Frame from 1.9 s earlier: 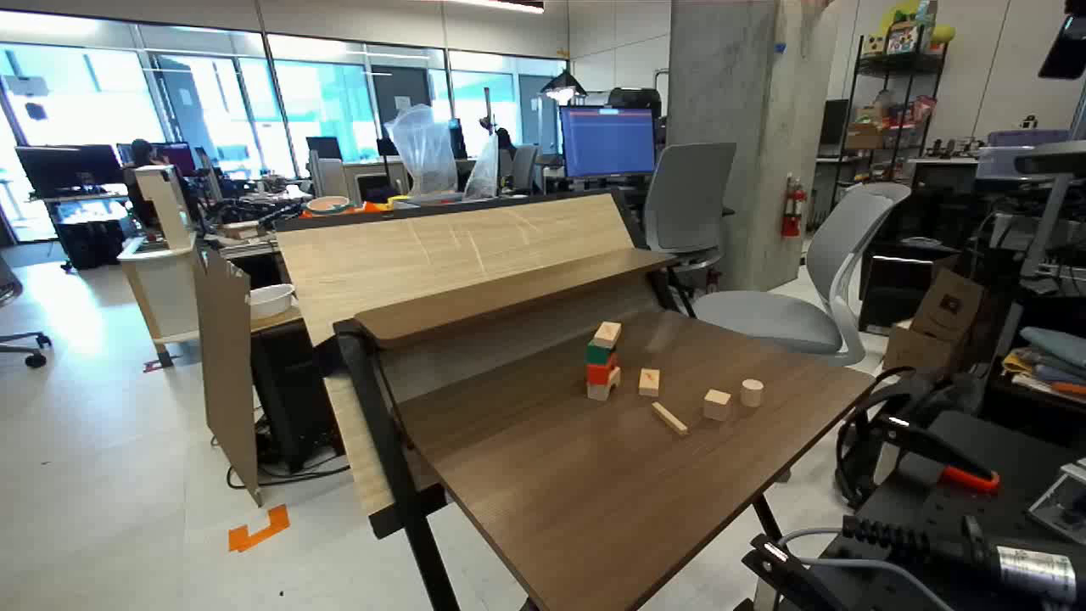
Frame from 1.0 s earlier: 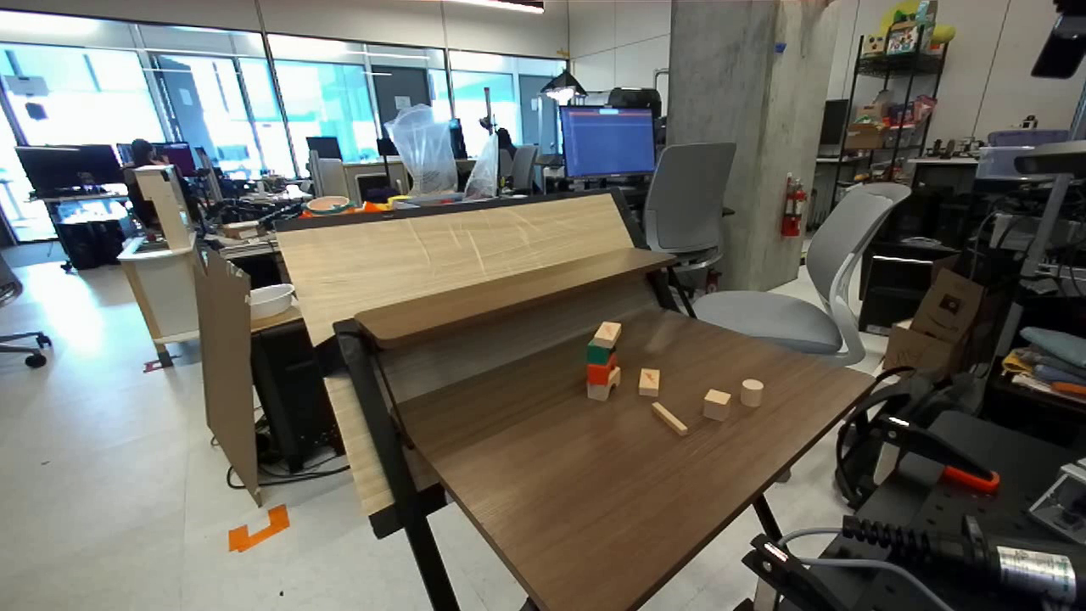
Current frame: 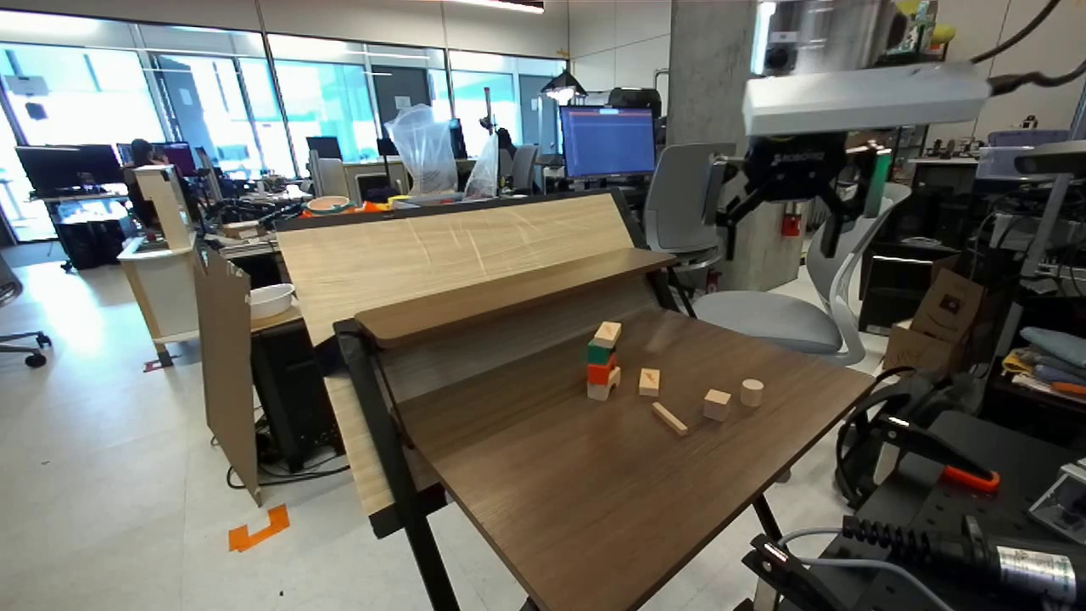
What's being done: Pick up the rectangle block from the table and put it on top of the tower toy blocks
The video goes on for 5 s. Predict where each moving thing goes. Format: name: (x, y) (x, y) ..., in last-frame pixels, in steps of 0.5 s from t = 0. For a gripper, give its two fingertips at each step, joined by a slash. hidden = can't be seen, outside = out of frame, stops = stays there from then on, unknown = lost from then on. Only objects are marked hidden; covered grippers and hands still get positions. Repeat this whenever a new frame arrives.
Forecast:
gripper: (820, 252)/(730, 255) (747, 257)/(679, 250) (726, 268)/(663, 260) (699, 277)/(636, 271) (680, 274)/(620, 276) (665, 289)/(611, 291) (649, 291)/(598, 290) (627, 293)/(578, 286) (647, 295)/(596, 287) (737, 304)/(676, 304) (749, 308)/(687, 309)

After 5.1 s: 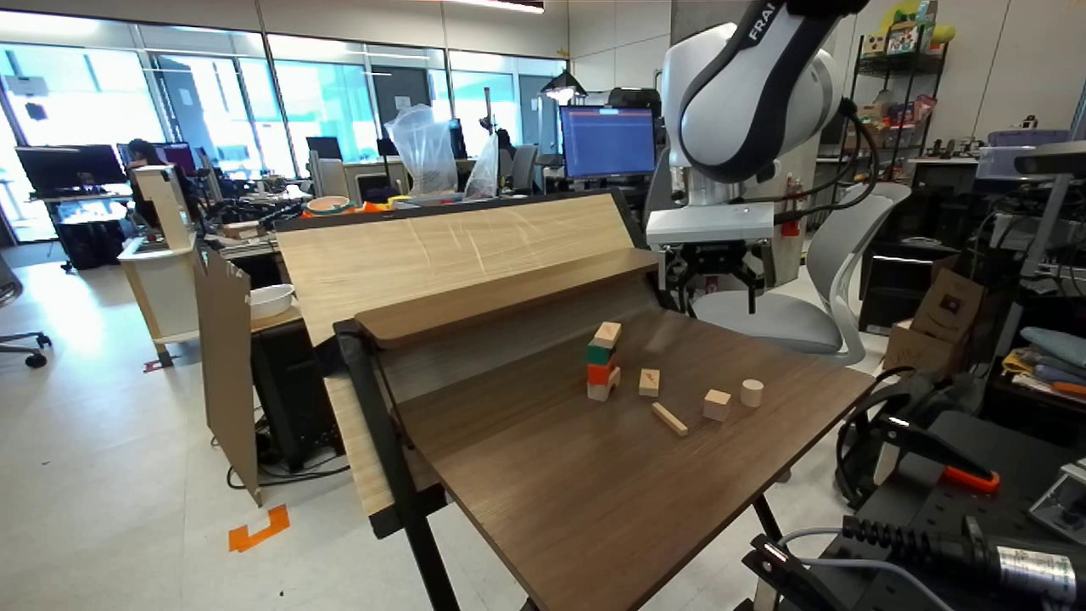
gripper: (749, 309)/(687, 309) (737, 341)/(675, 337) (721, 364)/(662, 361) (710, 372)/(654, 369) (699, 368)/(645, 366) (698, 373)/(645, 371) (698, 370)/(653, 370) (706, 365)/(653, 365) stops

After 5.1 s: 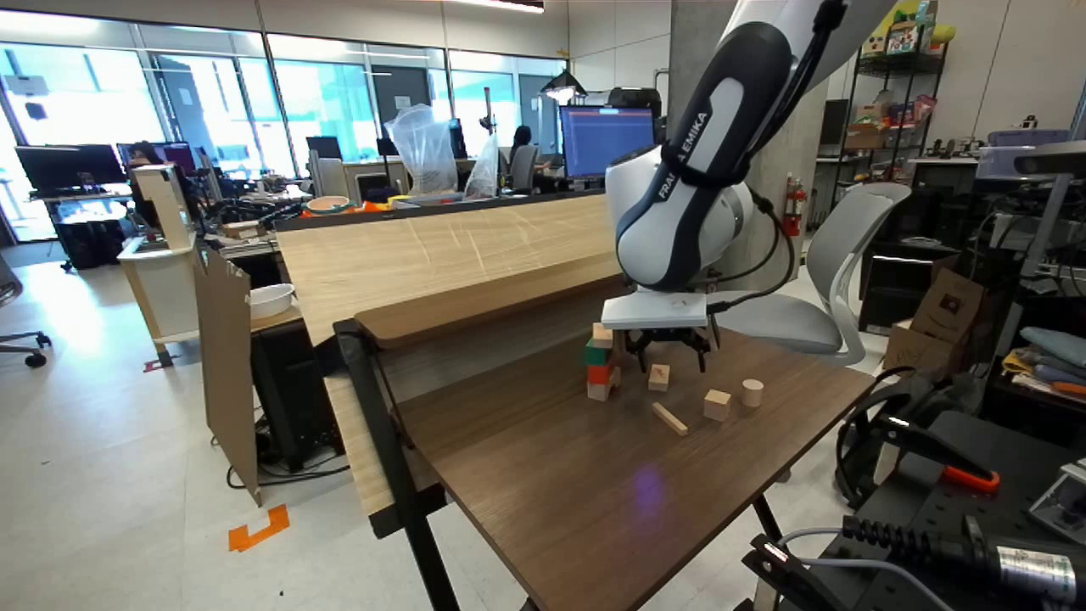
rectangular wooden block: (658, 377) (668, 378) (670, 366) (662, 339) (647, 320) (636, 314) (627, 312) (618, 309) (611, 315) (606, 320) (602, 322)
gripper: (701, 367)/(648, 368) (697, 374)/(659, 374) (683, 363)/(664, 363) (674, 332)/(655, 332) (661, 316)/(641, 316) (645, 308)/(624, 308) (639, 309)/(617, 310) (633, 305)/(612, 306) (626, 308)/(606, 308) (622, 317)/(603, 317) (617, 316)/(598, 316)

